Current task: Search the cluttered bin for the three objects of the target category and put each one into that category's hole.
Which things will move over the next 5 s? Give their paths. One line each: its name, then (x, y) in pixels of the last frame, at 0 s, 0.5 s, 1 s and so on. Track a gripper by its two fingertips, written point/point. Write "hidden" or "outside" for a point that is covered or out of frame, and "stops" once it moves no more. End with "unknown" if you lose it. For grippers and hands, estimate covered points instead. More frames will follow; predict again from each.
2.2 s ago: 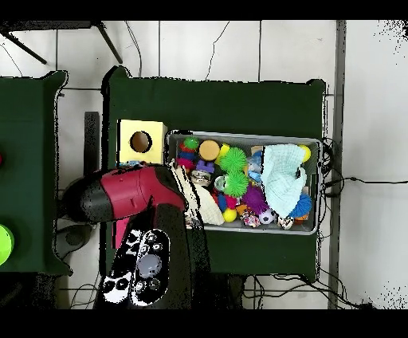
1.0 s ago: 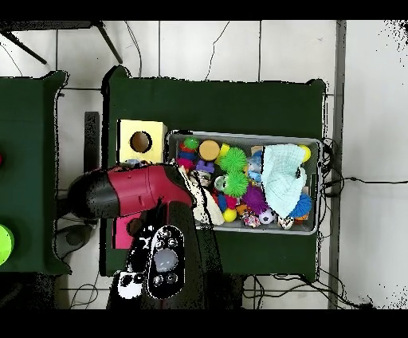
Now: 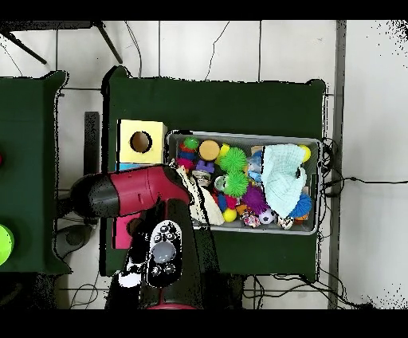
gripper: (143, 177)/(147, 175) (145, 186)/(149, 185) (145, 186)/(149, 184) (145, 181)/(149, 179) (146, 179)/(149, 178) (146, 181)/(150, 179) (142, 179)/(146, 178) (138, 180)/(141, 179) (139, 186)/(142, 185) stops

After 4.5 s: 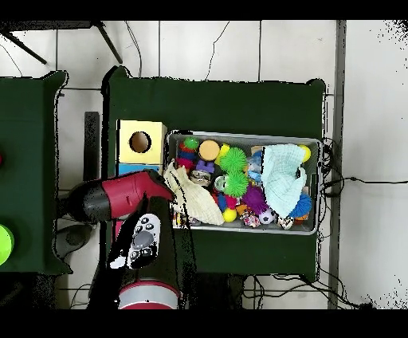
yellow, blue and pink sorting box: (139, 185) (138, 185) (138, 184) (138, 184) (138, 184) (138, 187) (138, 192) stops
gripper: (139, 186)/(142, 185) (138, 188)/(141, 186) (138, 186)/(142, 185) (140, 187)/(143, 185) (140, 187)/(143, 185) (140, 188)/(143, 187) (140, 196)/(143, 194) stops

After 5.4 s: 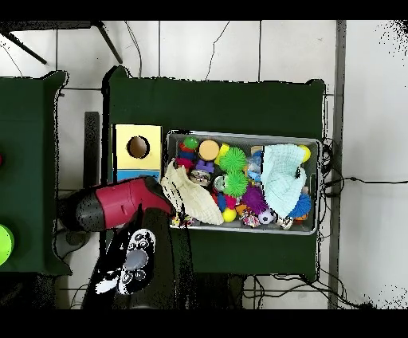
gripper: (140, 193)/(143, 191) (134, 188)/(145, 183) (131, 184)/(142, 179) (129, 182)/(141, 177) (152, 170)/(164, 166) (205, 158)/(219, 156) (255, 160)/(269, 158) (262, 168)/(275, 165) (249, 164)/(261, 160) (255, 167)/(267, 161) (256, 173)/(266, 166)

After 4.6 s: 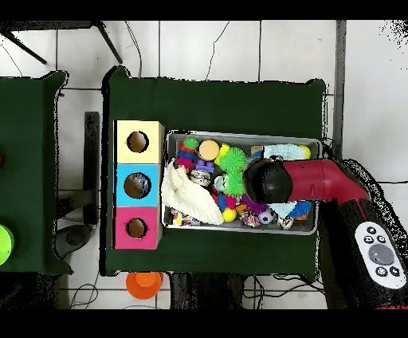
gripper: (257, 168)/(269, 162) (252, 176)/(263, 170) (245, 177)/(255, 171) (249, 172)/(259, 165) (250, 168)/(260, 161) (249, 164)/(259, 156) (246, 165)/(255, 158) (243, 165)/(251, 158) (243, 159)/(251, 151) (248, 155)/(256, 146) (257, 161)/(266, 153)

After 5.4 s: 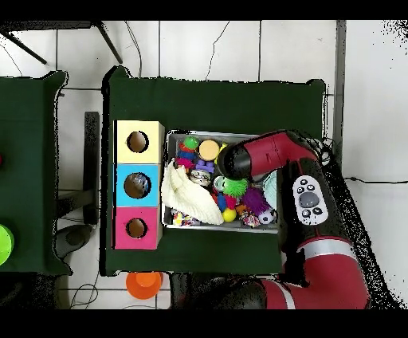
gripper: (255, 164)/(263, 156) (255, 159)/(264, 152) (252, 156)/(261, 149) (250, 158)/(259, 151) (249, 158)/(258, 152) (248, 156)/(254, 152) (246, 155)/(252, 151) (250, 161)/(256, 157) (257, 166)/(263, 162) (237, 158)/(243, 154) (215, 147)/(222, 142)

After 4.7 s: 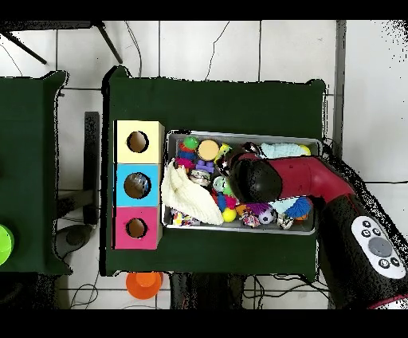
gripper: (227, 152)/(234, 148) (209, 146)/(217, 141) (174, 153)/(180, 147) (145, 163)/(150, 157) (139, 173)/(144, 167) (143, 174)/(148, 168) (143, 173)/(148, 168) (142, 174)/(148, 169) (138, 178)/(144, 174) (139, 181)/(146, 176) (138, 185)/(148, 177)

